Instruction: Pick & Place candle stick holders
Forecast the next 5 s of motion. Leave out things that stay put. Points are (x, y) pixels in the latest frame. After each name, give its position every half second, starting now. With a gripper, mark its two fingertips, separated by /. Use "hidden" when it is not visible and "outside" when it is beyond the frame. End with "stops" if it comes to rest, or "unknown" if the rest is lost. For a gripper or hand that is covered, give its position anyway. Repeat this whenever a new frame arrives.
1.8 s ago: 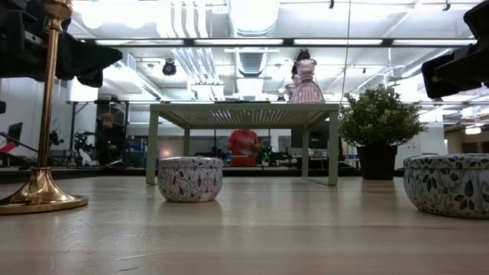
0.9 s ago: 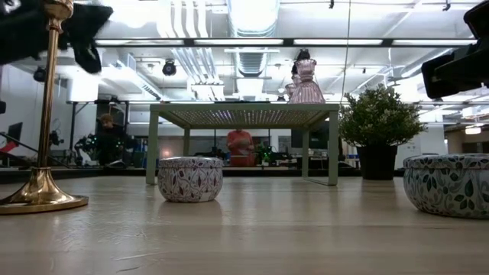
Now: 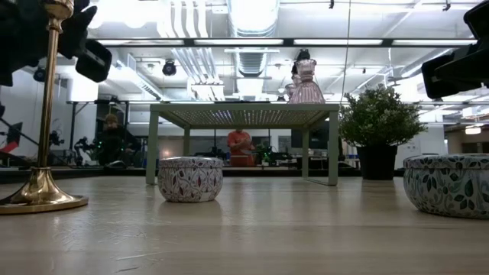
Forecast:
gold candlestick holder: (46, 105) (46, 105) (46, 105) (46, 105) (36, 103) (23, 101) (108, 61) (192, 20) (232, 37) (260, 67) (261, 72)
robot's left gripper: (98, 16)/(92, 11) (86, 37)/(55, 16) (67, 57)/(29, 35) (71, 53)/(29, 28) (87, 36)/(44, 8) (71, 25)/(68, 23) outside outside (240, 13)/(241, 12) (258, 44)/(259, 43) (263, 59)/(265, 59)

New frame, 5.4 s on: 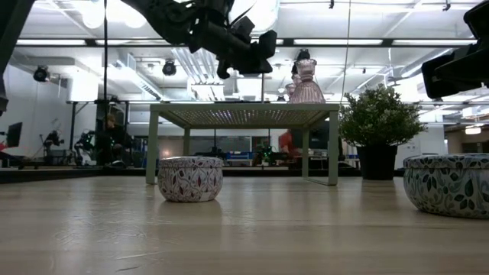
robot's left gripper: (261, 62)/(263, 61) (259, 74)/(263, 72) (235, 66)/(243, 65) (195, 39)/(193, 30) (137, 27)/(126, 9) (159, 29)/(149, 7) (192, 95)/(179, 68) (199, 136)/(188, 124) (203, 147)/(194, 141) (208, 137)/(202, 124) (207, 156)/(202, 149)

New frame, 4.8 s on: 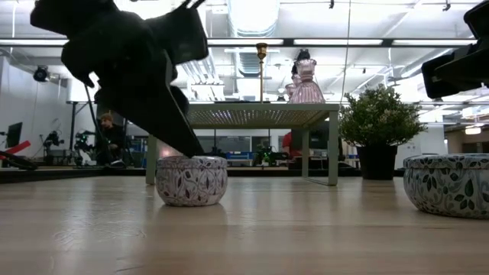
pink floral candle tin: (192, 181) (192, 181) (192, 181) (194, 167) (205, 99) (216, 52) (220, 57) (213, 91) (214, 106) stops
robot's left gripper: (209, 146)/(205, 138) (206, 178)/(201, 181) (217, 173)/(215, 172) (218, 173)/(215, 173) (230, 126)/(224, 112) (227, 41)/(230, 18) (217, 60)/(231, 48) (206, 91)/(221, 84) (211, 103)/(227, 100) (212, 109)/(228, 106) (207, 113)/(225, 111)

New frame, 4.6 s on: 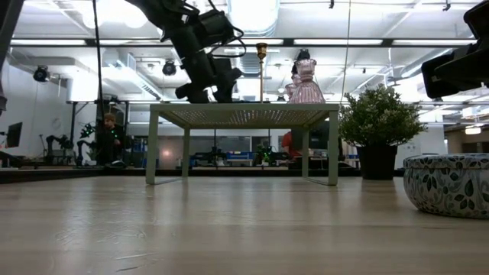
robot's left gripper: (212, 110)/(228, 107) (206, 113)/(225, 111) (206, 104)/(226, 101) (210, 80)/(228, 74) (216, 66)/(231, 57) (239, 45)/(248, 21) (276, 3)/outside (354, 39)/outside (412, 99)/(466, 78) (403, 139)/(451, 134) (412, 158)/(465, 159)

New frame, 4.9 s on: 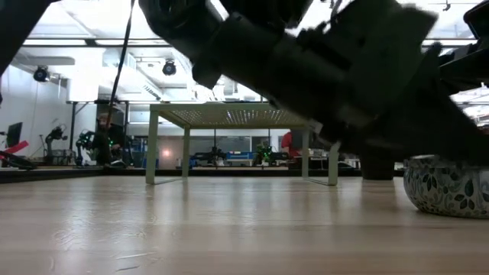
green leaf-patterned candle tin: (455, 186) (457, 182) (459, 179) (458, 161) (426, 74) hidden (195, 40) (195, 62) (205, 88) (211, 101) (212, 102)
robot's left gripper: (412, 142)/(464, 135) (417, 164)/(474, 165) (425, 160)/(472, 158) (427, 152)/(475, 146) (401, 79)/(436, 50) outside (220, 16)/(227, 4) (182, 70)/(200, 61) (197, 90)/(217, 83) (200, 102)/(220, 98) (202, 102)/(222, 97)

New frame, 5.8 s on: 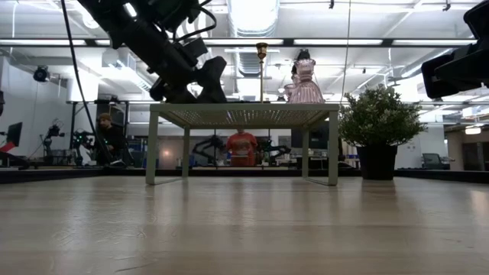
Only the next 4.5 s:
robot's left gripper: (202, 100)/(224, 95) (211, 84)/(233, 78) (219, 76)/(233, 70) (222, 39)/(222, 38) (186, 4)/(186, 4) outside (115, 33)/(115, 33) (108, 43)/(108, 42) (111, 45)/(111, 45) (111, 45)/(111, 45)
robot's right gripper: (438, 73)/(437, 73) (438, 73)/(437, 73) (438, 73)/(437, 73) (438, 73)/(437, 73) (438, 73)/(437, 73) (431, 8)/(431, 8) outside outside outside outside

